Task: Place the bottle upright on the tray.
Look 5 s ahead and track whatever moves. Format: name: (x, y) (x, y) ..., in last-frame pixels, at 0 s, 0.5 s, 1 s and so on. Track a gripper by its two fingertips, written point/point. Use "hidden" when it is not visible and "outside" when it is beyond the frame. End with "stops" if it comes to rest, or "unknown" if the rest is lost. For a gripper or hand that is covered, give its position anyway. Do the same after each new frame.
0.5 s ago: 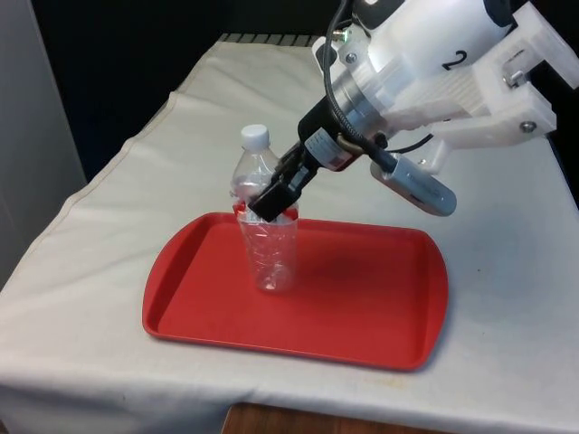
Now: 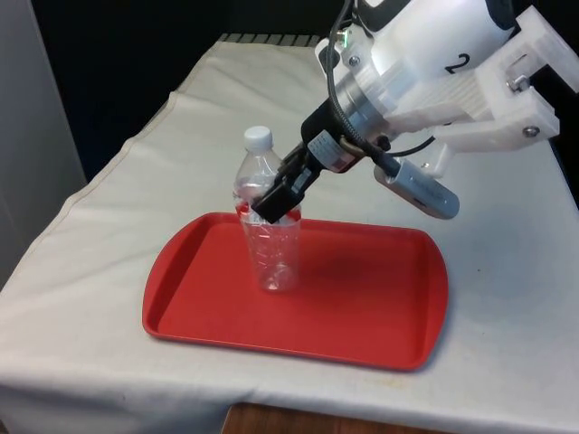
black robot gripper: (254, 209)/(256, 194) (253, 214)/(256, 192) (252, 219)/(257, 190) (251, 222)/(257, 188) (252, 218)/(258, 184) (248, 200)/(256, 168) (243, 181)/(254, 153) (238, 162)/(252, 139) (233, 149)/(253, 126) (227, 142)/(254, 117) (220, 134)/(251, 107)

